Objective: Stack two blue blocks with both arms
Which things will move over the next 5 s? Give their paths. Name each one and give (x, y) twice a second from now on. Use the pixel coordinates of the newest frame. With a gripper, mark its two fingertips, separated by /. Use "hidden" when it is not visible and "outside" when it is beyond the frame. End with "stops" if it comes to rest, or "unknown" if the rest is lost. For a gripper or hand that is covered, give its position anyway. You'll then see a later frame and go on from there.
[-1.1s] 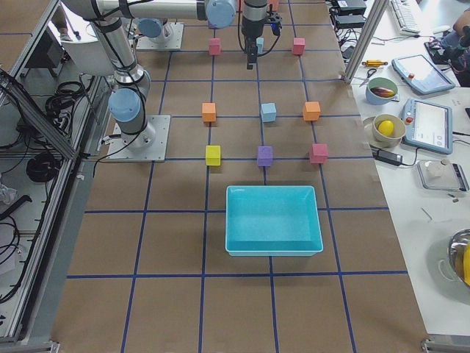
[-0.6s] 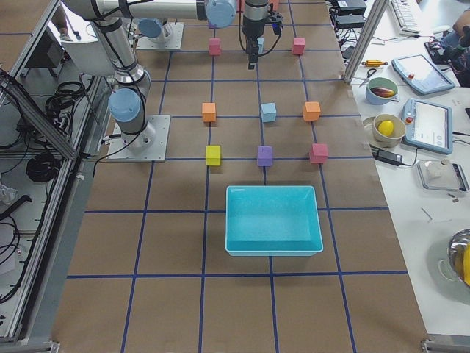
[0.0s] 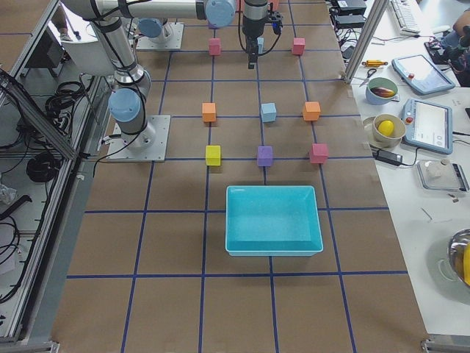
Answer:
light blue block: (268, 113) (268, 113) (268, 113) (268, 113) (268, 113) (269, 113) (269, 113) (271, 111) (279, 93) (285, 78) (283, 77)
right gripper: (251, 68)/(252, 63) (257, 75)/(258, 70) (263, 82)/(264, 77) (269, 89)/(271, 84) (274, 103)/(275, 96) (275, 110)/(275, 103) (272, 113)/(273, 106) (271, 114)/(272, 107) (278, 96)/(279, 90) (283, 82)/(285, 75) (282, 81)/(284, 74)

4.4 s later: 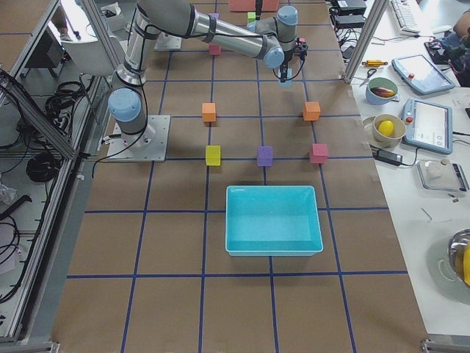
light blue block: hidden hidden hidden hidden hidden hidden (272, 40) (274, 46) (277, 55) (279, 61) (281, 65)
right gripper: (283, 82)/(285, 75) (282, 81)/(284, 74) (281, 80)/(283, 74) (281, 79)/(282, 73) (282, 76)/(284, 71) (284, 73)/(285, 68) (292, 70)/(293, 65) (288, 66)/(290, 60) (278, 60)/(280, 55) (272, 60)/(274, 55) (269, 62)/(271, 57)
left gripper: (258, 20)/(258, 15) (258, 28)/(259, 24) (258, 37)/(259, 32) (259, 44)/(259, 38) (259, 44)/(260, 39) (260, 45)/(261, 40) (269, 43)/(269, 37) (274, 47)/(275, 42) (277, 56)/(278, 51) (279, 63)/(280, 57) (281, 69)/(282, 62)

